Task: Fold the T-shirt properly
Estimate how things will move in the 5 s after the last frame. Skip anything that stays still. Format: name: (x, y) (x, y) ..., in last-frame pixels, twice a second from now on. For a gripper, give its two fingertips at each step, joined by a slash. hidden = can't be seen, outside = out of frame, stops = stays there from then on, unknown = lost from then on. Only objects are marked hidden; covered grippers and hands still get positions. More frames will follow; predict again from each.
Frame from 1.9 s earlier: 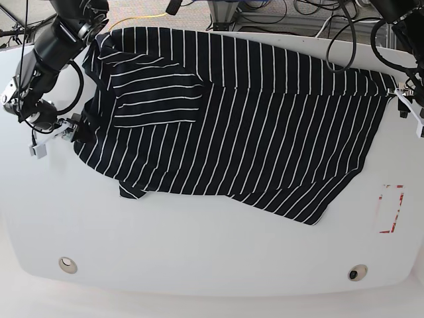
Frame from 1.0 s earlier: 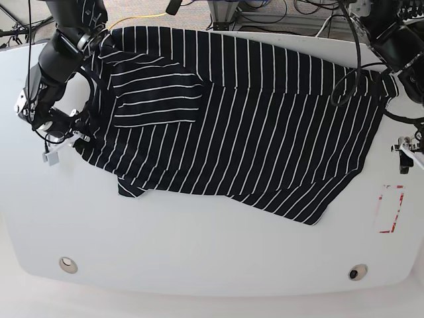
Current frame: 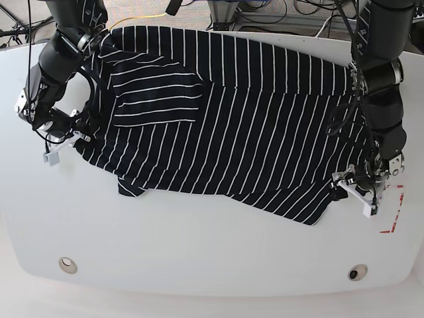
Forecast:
navy T-shirt with white stripes: (228, 119) (228, 119) (228, 119) (232, 159) (238, 214) (244, 268) (233, 243) (225, 215) (228, 175) (231, 149) (233, 139)
robot's left gripper: (357, 196)/(336, 200) (332, 202)/(310, 203) (314, 200)/(313, 200) (338, 202)/(337, 202) (364, 239)/(363, 239) (418, 300)/(417, 300) outside (401, 242)/(400, 242) (388, 166)/(386, 165) (380, 127)/(379, 127) (389, 117)/(374, 112)
robot's right gripper: (91, 148)/(91, 148) (91, 148)/(91, 148) (91, 148)/(90, 147) (94, 175)/(93, 175) (88, 233)/(87, 233) (63, 317)/outside outside (60, 233)/(59, 233) (76, 158)/(75, 158) (85, 100)/(84, 100) (97, 92)/(82, 94)

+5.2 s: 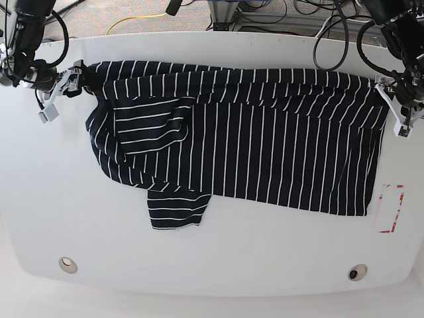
navy T-shirt with white stripes: (234, 138) (234, 138) (234, 138) (234, 136) (233, 132) (239, 123) (246, 113) stops
robot's left gripper: (399, 117)/(376, 110) (397, 133)/(374, 127) (372, 125)/(356, 121) (380, 119)/(364, 116) (384, 108)/(368, 106) (385, 93)/(368, 90) (404, 116)/(386, 112) (403, 134)/(385, 129) (402, 133)/(384, 129) (402, 134)/(384, 130) (405, 136)/(386, 132)
robot's right gripper: (99, 92)/(81, 96) (111, 99)/(89, 110) (123, 85)/(117, 87) (100, 79)/(94, 81) (93, 73)/(87, 76) (83, 62)/(76, 64) (84, 99)/(54, 110) (107, 155)/(82, 157) (140, 188)/(118, 187) (178, 196)/(157, 196) (198, 192)/(183, 194)

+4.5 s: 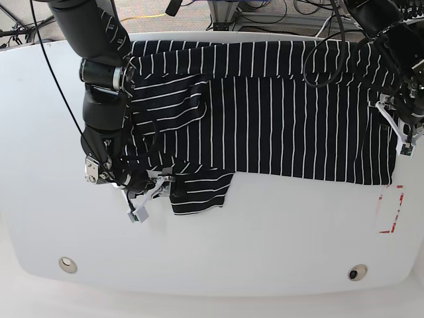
navy T-shirt with white stripes: (246, 113) (246, 113) (246, 113) (246, 113) (246, 113) (246, 115) (246, 117) (235, 137) (231, 130) (229, 118) (226, 108)
robot's left gripper: (402, 134)/(384, 130) (405, 136)/(386, 132) (421, 157)/(396, 166) (419, 161)/(399, 173) (405, 169)/(384, 179) (386, 178)/(370, 182) (376, 180)/(376, 180) (369, 191)/(368, 191) (361, 167)/(360, 167) (361, 137)/(360, 137) (360, 109)/(359, 109)
robot's right gripper: (178, 196)/(157, 196) (198, 192)/(183, 194) (188, 196)/(188, 196) (187, 195)/(186, 195) (183, 193)/(182, 193) (183, 193)/(183, 193) (168, 212)/(167, 212) (135, 226)/(135, 227) (115, 189)/(114, 190) (110, 142)/(110, 142) (131, 112)/(120, 114)

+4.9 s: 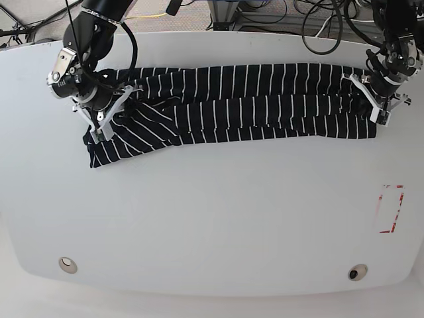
navy T-shirt with white stripes: (227, 108) (226, 106) (225, 105) (224, 104) stops
robot's left gripper: (361, 116)/(360, 115) (373, 126)/(354, 117) (369, 123)/(351, 117) (367, 115)/(350, 109) (365, 116)/(348, 111) (368, 131)/(351, 125) (375, 150)/(357, 145) (394, 128)/(372, 131) (385, 108)/(365, 109) (373, 108)/(353, 107) (388, 107)/(366, 105)
robot's right gripper: (128, 118)/(125, 118) (117, 126)/(91, 130) (115, 156)/(106, 156) (119, 156)/(113, 155) (85, 143)/(80, 142) (81, 152)/(74, 152) (131, 129)/(124, 130) (130, 118)/(124, 119) stops

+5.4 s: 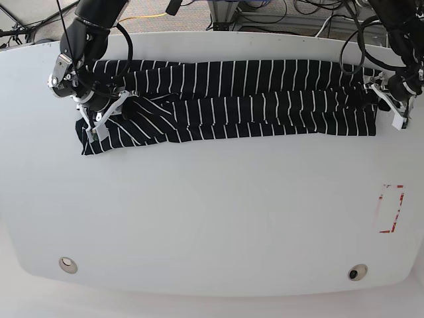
navy T-shirt with white stripes: (223, 103) (223, 103) (221, 104) (195, 106) (186, 107) stops
robot's left gripper: (379, 108)/(357, 106) (365, 106)/(364, 106) (359, 116)/(358, 116) (262, 122)/(260, 121) (224, 115)/(223, 113) (216, 134)/(203, 113) (251, 141)/(235, 122) (279, 111)/(264, 93) (278, 111)/(264, 94) (280, 111)/(266, 94) (288, 115)/(273, 100)
robot's right gripper: (132, 119)/(126, 120) (132, 119)/(126, 120) (132, 120)/(126, 121) (132, 121)/(126, 121) (131, 123)/(125, 124) (131, 123)/(125, 124) (132, 130)/(126, 131) (107, 150)/(76, 150) (71, 140)/(52, 129) (93, 128)/(77, 117) (123, 121)/(105, 116)

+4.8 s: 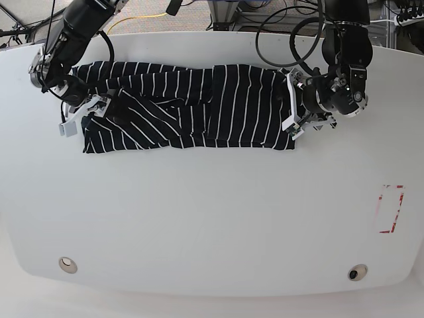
navy T-shirt with white stripes: (185, 108) (185, 105) (186, 107) (191, 119) (197, 131) (202, 139) (206, 141) (207, 139) (208, 136) stops
robot's left gripper: (291, 115)/(276, 99) (286, 118)/(270, 103) (285, 118)/(268, 104) (269, 133)/(253, 122) (251, 136)/(234, 126) (248, 136)/(231, 126) (254, 137)/(237, 126) (322, 153)/(304, 146) (336, 139)/(320, 132) (340, 149)/(323, 138) (267, 131)/(254, 112)
robot's right gripper: (120, 125)/(100, 119) (122, 115)/(106, 110) (114, 103)/(112, 103) (122, 133)/(120, 134) (177, 152)/(174, 154) (206, 154)/(201, 156) (235, 150)/(205, 167) (184, 132)/(155, 146) (236, 106)/(209, 124) (244, 117)/(212, 138) (178, 157)/(166, 162)

